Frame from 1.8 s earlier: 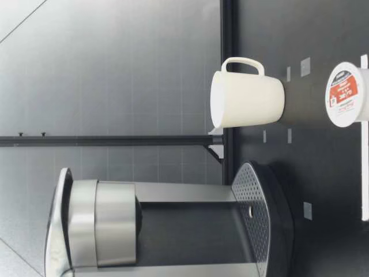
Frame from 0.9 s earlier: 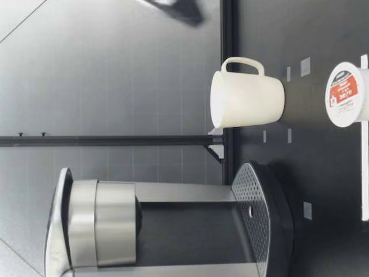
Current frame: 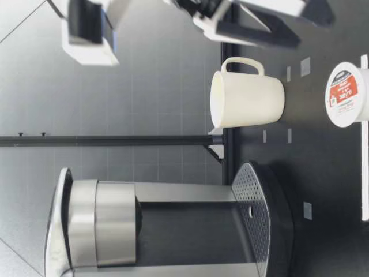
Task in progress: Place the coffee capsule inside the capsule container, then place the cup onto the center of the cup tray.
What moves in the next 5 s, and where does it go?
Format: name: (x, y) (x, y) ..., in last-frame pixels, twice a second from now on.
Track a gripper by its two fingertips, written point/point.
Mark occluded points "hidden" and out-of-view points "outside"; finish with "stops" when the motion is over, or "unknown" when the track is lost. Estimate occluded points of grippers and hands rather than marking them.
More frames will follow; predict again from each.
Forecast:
white coffee capsule: (352, 95) (352, 95) (352, 95) (350, 97) (347, 101) (345, 104) (312, 92) (279, 80) (247, 68) (242, 61) (242, 61)
right gripper: (331, 22)/(298, 44) (361, 57)/(319, 75) (368, 76)/(332, 92) (368, 86)/(336, 100) (366, 94)/(338, 105) (364, 102)/(340, 111) (321, 88)/(301, 95) (278, 74)/(263, 79) (235, 59)/(224, 63) (231, 54)/(220, 59) (231, 54)/(220, 59)
left gripper: outside outside outside outside outside outside outside outside (78, 257)/(20, 254) (89, 246)/(36, 246) (78, 242)/(35, 242)

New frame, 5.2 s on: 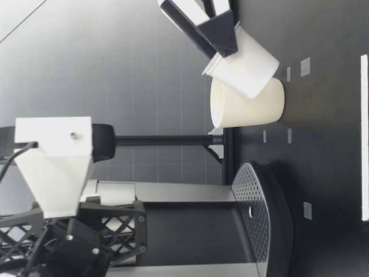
white coffee capsule: (242, 61) (232, 68) (221, 74) (193, 87) (138, 107) (84, 128) (16, 151) (21, 161) (46, 182) (60, 191) (69, 196)
silver coffee machine lid with handle: (70, 224) (63, 225) (55, 226) (47, 228) (39, 230) (31, 232) stops
silver capsule holder: (112, 224) (112, 224) (112, 224) (110, 222) (106, 218) (102, 214) stops
right gripper: (231, 54)/(220, 59) (220, 59)/(210, 63) (208, 65)/(200, 67) (179, 76)/(175, 76) (122, 97)/(128, 92) (65, 117)/(81, 109) (0, 153)/(8, 132) (6, 166)/(14, 143) (34, 187)/(36, 165) (53, 199)/(53, 177) (67, 207)/(66, 185)
left gripper: (72, 239)/(35, 239) (50, 241)/(21, 239) (28, 242)/(8, 239) (14, 242)/(0, 239) outside outside outside outside outside outside outside

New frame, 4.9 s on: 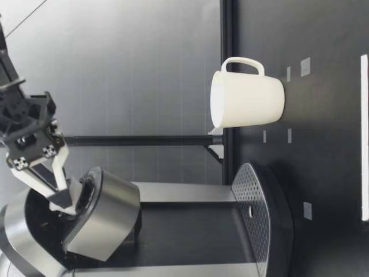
white coffee capsule: (69, 196) (72, 197) (74, 198) (74, 198) (74, 198) (76, 204) (80, 213) hidden hidden hidden hidden
silver coffee machine lid with handle: (31, 232) (31, 232) (31, 232) (31, 232) (31, 232) (35, 231) (45, 228) (53, 226) (60, 225) (66, 224) (70, 224)
silver capsule holder: (102, 214) (102, 214) (102, 214) (102, 214) (102, 214) (105, 217) (110, 223) stops
right gripper: (67, 207)/(66, 185) (63, 207)/(63, 185) (52, 191)/(52, 170) (32, 151)/(32, 132) (12, 111)/(12, 95) (0, 86)/(0, 72) (0, 85)/(0, 70) (0, 84)/(0, 70) (0, 84)/(1, 73) (0, 84)/(3, 76) (13, 79)/(17, 76)
left gripper: outside outside outside outside outside outside outside (7, 257)/(2, 254) (16, 245)/(6, 242) outside outside

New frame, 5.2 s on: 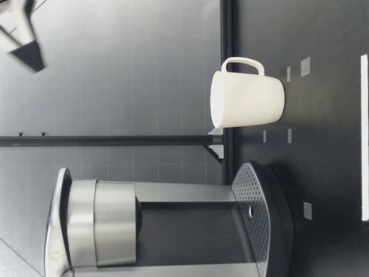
cream mug: (247, 96) (247, 96) (247, 96) (247, 96) (247, 96) (247, 96) (247, 96) (246, 97) (224, 120) (213, 155) (219, 188)
right gripper: (40, 70)/(40, 68) (96, 46)/(90, 49) (139, 45)/(130, 51) (181, 53)/(172, 59) (224, 62)/(214, 67) (232, 65)/(223, 69) (240, 68)/(232, 71) (241, 70)/(237, 72) (220, 92)/(217, 93) (210, 127)/(208, 127) (217, 161)/(214, 161)

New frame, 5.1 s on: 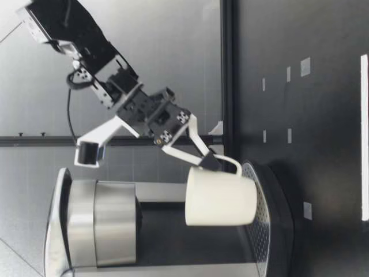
cream mug: (220, 194) (220, 204) stops
right gripper: (218, 168)/(216, 167) (219, 178)/(216, 177) (217, 177)/(214, 176) (214, 176)/(211, 175) (208, 152)/(205, 152) (202, 128)/(198, 130) (197, 108)/(194, 110) (199, 103)/(196, 105) (201, 99)/(198, 100) stops
left gripper: outside outside outside outside outside outside (19, 233)/(17, 228) (32, 228)/(30, 224) (46, 223)/(44, 219) (46, 224)/(44, 220) (41, 220)/(39, 216)

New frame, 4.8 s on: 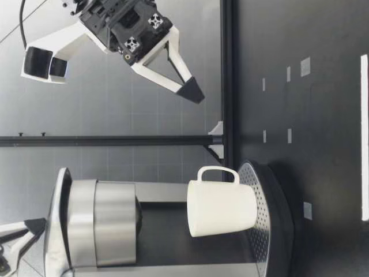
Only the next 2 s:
right gripper: (202, 100)/(199, 102) (199, 101)/(195, 103) (199, 101)/(195, 103) (199, 101)/(195, 103) (176, 101)/(173, 103)
left gripper: (46, 223)/(44, 219) (35, 216)/(32, 211) (48, 207)/(46, 203) (49, 208)/(47, 203) outside

